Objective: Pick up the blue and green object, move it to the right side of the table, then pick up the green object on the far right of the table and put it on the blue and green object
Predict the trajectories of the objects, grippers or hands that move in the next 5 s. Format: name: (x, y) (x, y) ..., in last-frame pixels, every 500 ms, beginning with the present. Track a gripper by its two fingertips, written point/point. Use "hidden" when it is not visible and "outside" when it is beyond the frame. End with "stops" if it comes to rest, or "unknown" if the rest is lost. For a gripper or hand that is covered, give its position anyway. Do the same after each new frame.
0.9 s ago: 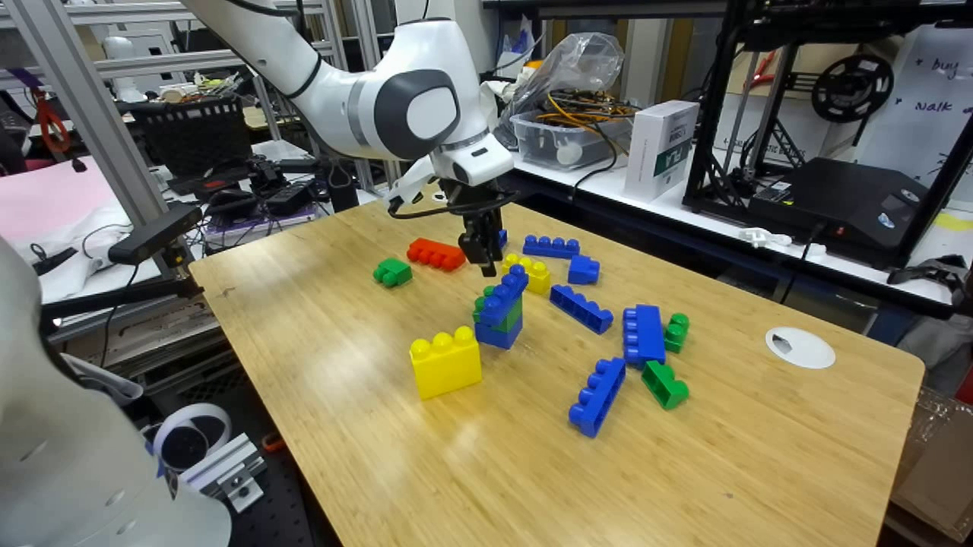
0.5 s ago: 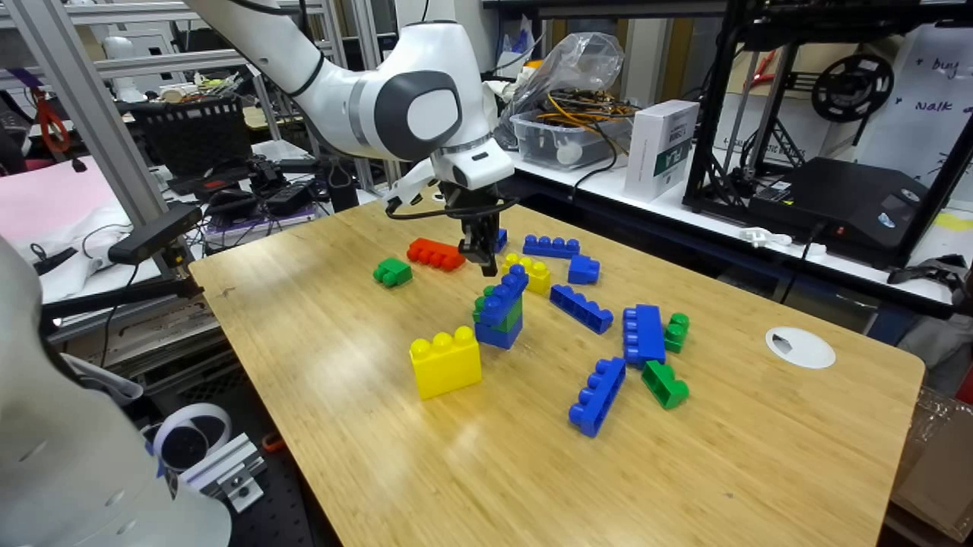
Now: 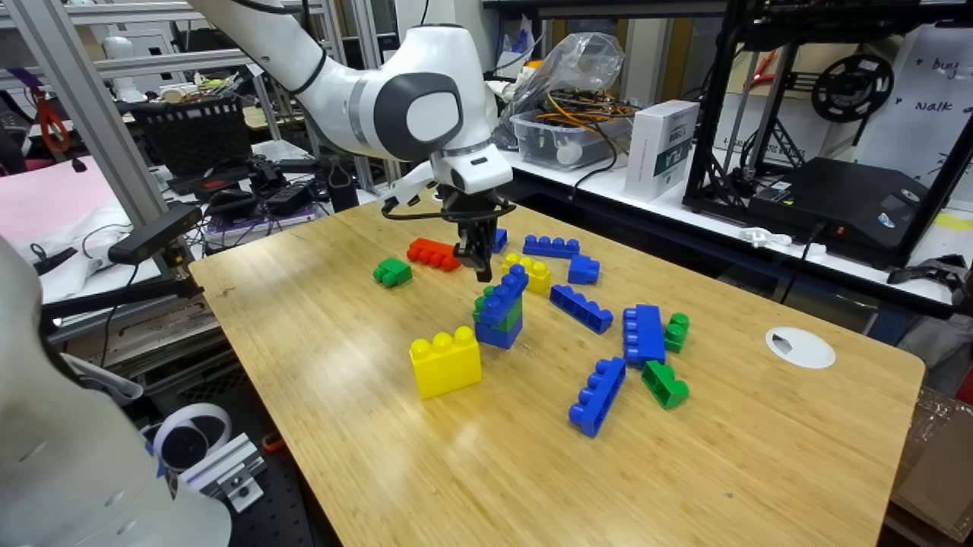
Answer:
gripper: (486, 279)/(486, 279) (484, 285)/(484, 285) (483, 293)/(483, 292) (484, 294)/(484, 294) (484, 295)/(484, 295) (488, 296)/(488, 296) (498, 285)/(498, 285) (497, 268)/(497, 268) (469, 248)/(469, 248) (449, 247)/(449, 246) (425, 258)/(425, 258)

